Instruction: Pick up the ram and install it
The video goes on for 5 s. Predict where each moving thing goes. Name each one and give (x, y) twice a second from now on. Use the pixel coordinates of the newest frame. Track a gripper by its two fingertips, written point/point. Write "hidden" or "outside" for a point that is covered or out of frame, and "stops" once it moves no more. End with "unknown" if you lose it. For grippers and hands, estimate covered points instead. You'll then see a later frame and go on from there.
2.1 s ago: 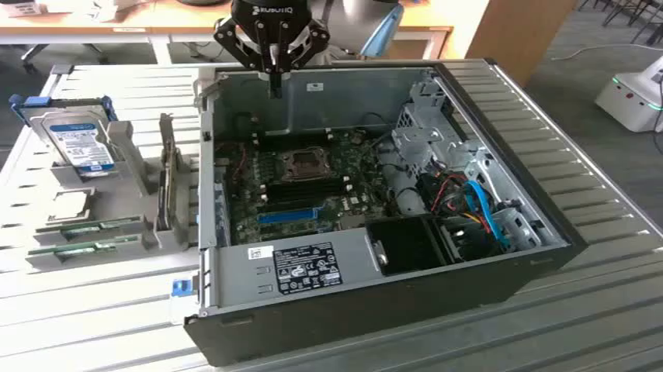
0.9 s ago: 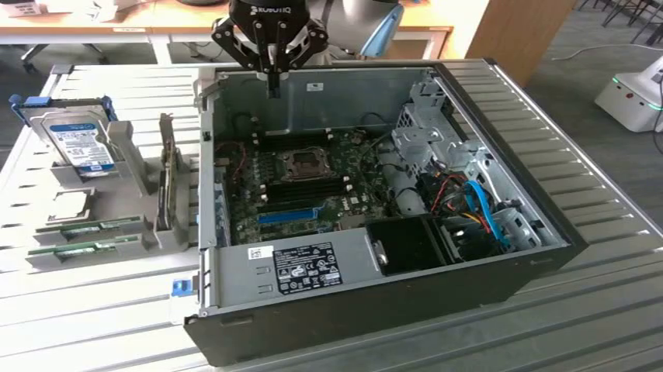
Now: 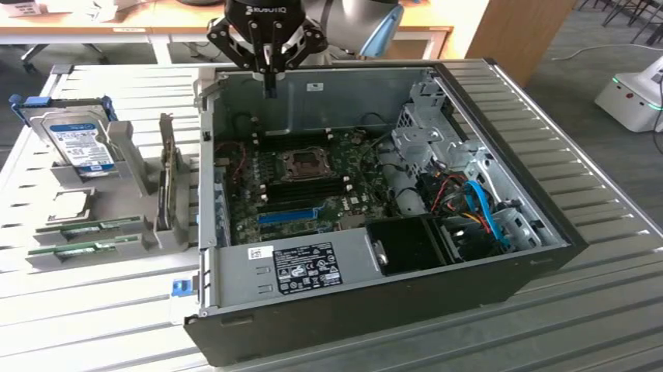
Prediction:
black Robotiq gripper: (268, 97)/(273, 97) (263, 97)/(268, 97) (259, 97)/(264, 97) (256, 97)/(262, 97) (254, 97)/(259, 97) (251, 98)/(257, 98) (249, 98)/(254, 98) (246, 98)/(252, 98) (243, 98)/(248, 98) (238, 99)/(243, 99) (233, 99)/(238, 99)

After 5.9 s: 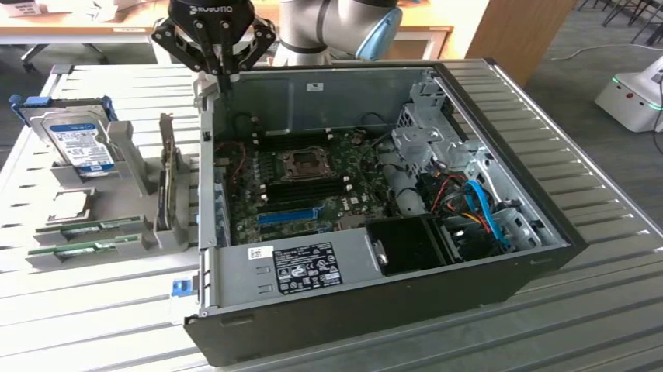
black Robotiq gripper: (224, 99)/(229, 99) (219, 99)/(224, 99) (213, 100)/(219, 100) (208, 100)/(213, 100) (203, 100)/(208, 100) (197, 101)/(202, 101) (192, 101)/(197, 101) (186, 101)/(192, 101) (181, 102)/(186, 102) (175, 102)/(180, 102) (169, 102)/(174, 102)

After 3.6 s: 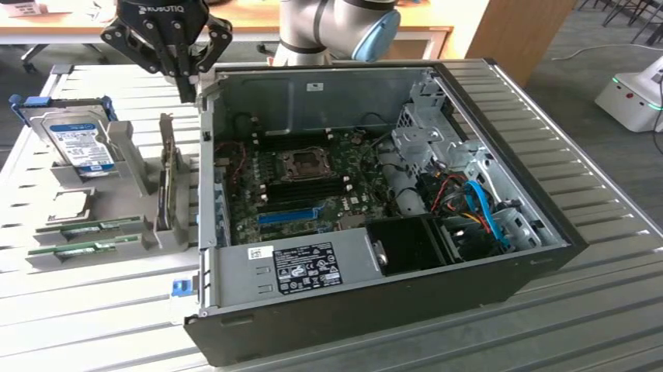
black Robotiq gripper: (185, 101)/(191, 101) (180, 102)/(185, 102) (174, 102)/(179, 102) (167, 102)/(173, 102) (160, 103)/(165, 103) (153, 103)/(158, 103) (146, 103)/(151, 103) (139, 104)/(145, 104) (134, 104)/(139, 104) (127, 104)/(133, 104) (121, 105)/(126, 105)

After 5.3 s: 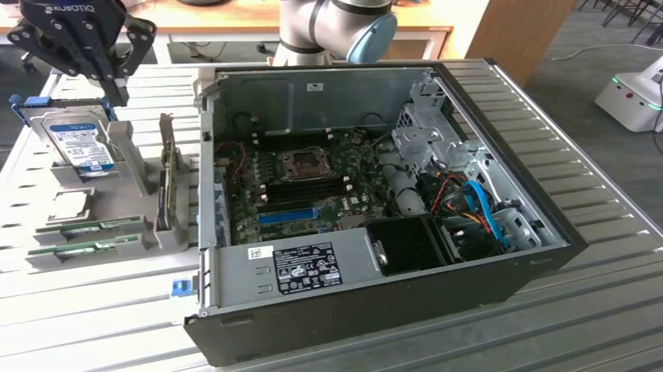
black Robotiq gripper: (117, 105)/(122, 105) (110, 106)/(116, 106) (103, 107)/(109, 106) (96, 107)/(102, 106) (88, 108)/(93, 107) (80, 108)/(85, 107) (71, 109)/(77, 107) (64, 109)/(70, 108) (57, 109)/(63, 109) (50, 109)/(56, 109) (45, 110)/(51, 110)

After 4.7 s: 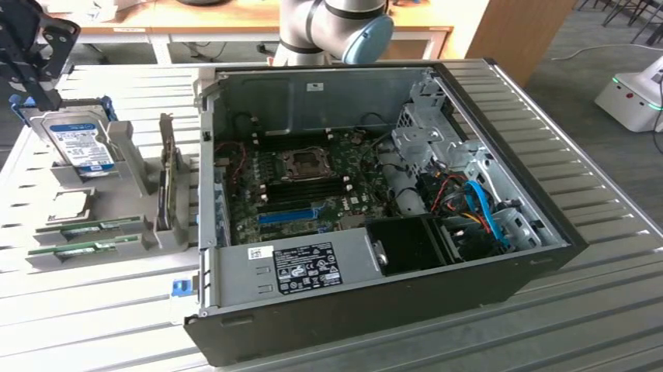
black Robotiq gripper: (48, 110)/(53, 110) (44, 110)/(49, 110) (40, 111)/(45, 110) (36, 111)/(41, 110) stops

